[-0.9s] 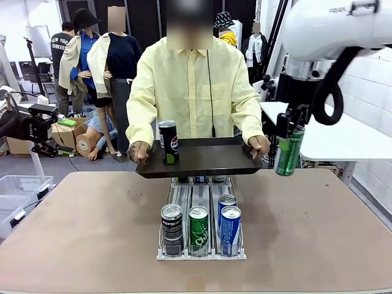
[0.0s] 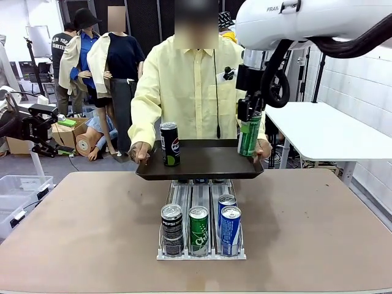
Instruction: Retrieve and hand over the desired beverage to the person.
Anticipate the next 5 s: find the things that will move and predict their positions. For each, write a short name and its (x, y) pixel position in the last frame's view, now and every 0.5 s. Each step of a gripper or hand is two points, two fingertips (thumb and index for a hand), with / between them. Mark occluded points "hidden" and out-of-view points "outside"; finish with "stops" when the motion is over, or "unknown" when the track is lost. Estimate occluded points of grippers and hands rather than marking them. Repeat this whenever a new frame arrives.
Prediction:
green soda can: (249, 134) (238, 139) (228, 145) (224, 149) (224, 149) (224, 150) (225, 152) (225, 151) (224, 150) (223, 145) (223, 135)
black Pepsi can: (170, 144) (171, 145) (171, 145) (171, 146) (171, 146) (172, 146) (172, 148) (172, 147) (172, 146) (171, 141) (174, 131)
dark serving tray: (200, 159) (200, 160) (201, 161) (201, 162) (200, 162) (201, 162) (201, 163) (201, 162) (200, 161) (199, 156) (200, 146)
hand on the left: (141, 159)/(139, 164) (142, 159)/(139, 164) (143, 160)/(140, 165) (142, 160)/(140, 165) (142, 159)/(140, 164) (143, 160)/(140, 165) (143, 161)/(140, 166) (143, 160)/(140, 165) (143, 159)/(140, 164) (144, 154)/(141, 159) (147, 144)/(145, 149)
hand on the right: (258, 152)/(260, 159) (259, 153)/(260, 160) (260, 154)/(261, 162) (260, 156)/(261, 163) (260, 156)/(261, 163) (260, 157)/(261, 164) (259, 158)/(260, 165) (259, 158)/(260, 164) (259, 157)/(260, 163) (257, 151)/(258, 158) (254, 141)/(256, 148)
robot's right gripper: (254, 126)/(245, 131) (238, 131)/(230, 136) (230, 136)/(222, 140) (228, 141)/(221, 146) (229, 141)/(221, 146) (230, 139)/(222, 144) (234, 127)/(221, 134) (235, 124)/(223, 131) (235, 124)/(223, 131) (235, 124)/(223, 131) (237, 119)/(224, 125)

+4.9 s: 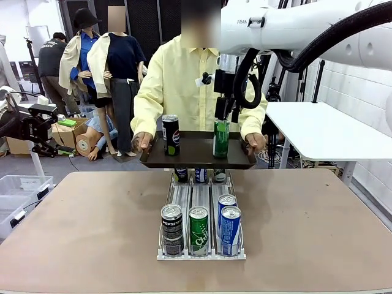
green soda can: (221, 138) (229, 120) (240, 104) (262, 95) (278, 90) (294, 95) (307, 103) (312, 107) stops
black Pepsi can: (171, 135) (184, 118) (202, 104) (238, 97) (271, 95) (297, 100) (314, 108) (319, 113) (322, 115) stops
dark serving tray: (198, 149) (208, 132) (222, 116) (249, 107) (274, 102) (293, 106) (306, 113) (309, 118) stops
hand on the left: (144, 147)/(141, 152) (160, 130)/(157, 135) (183, 115)/(179, 121) (230, 110)/(225, 116) (273, 106)/(267, 112) (303, 111)/(297, 116) (324, 117)/(319, 122) (328, 122)/(324, 126) (323, 126)/(319, 131) (314, 129)/(309, 135) (313, 128)/(310, 134)
hand on the right: (254, 145)/(255, 152) (256, 126)/(258, 133) (259, 109)/(262, 115) (268, 98)/(270, 103) outside (289, 97)/(290, 100) (300, 103)/(301, 106) outside outside (284, 106)/(282, 110) (284, 106)/(282, 110)
robot's left gripper: (74, 126)/(72, 151) (73, 126)/(72, 151) (73, 126)/(72, 151) (73, 126)/(72, 151) (73, 126)/(72, 151) (73, 126)/(72, 151) (50, 119)/(54, 145) (55, 142)/(57, 166) stops
robot's right gripper: (236, 122)/(223, 129) (251, 98)/(234, 97) (272, 116)/(256, 105) (294, 142)/(284, 124) (304, 159)/(297, 141) (315, 163)/(309, 147) (317, 161)/(312, 146) (316, 154)/(311, 139) stops

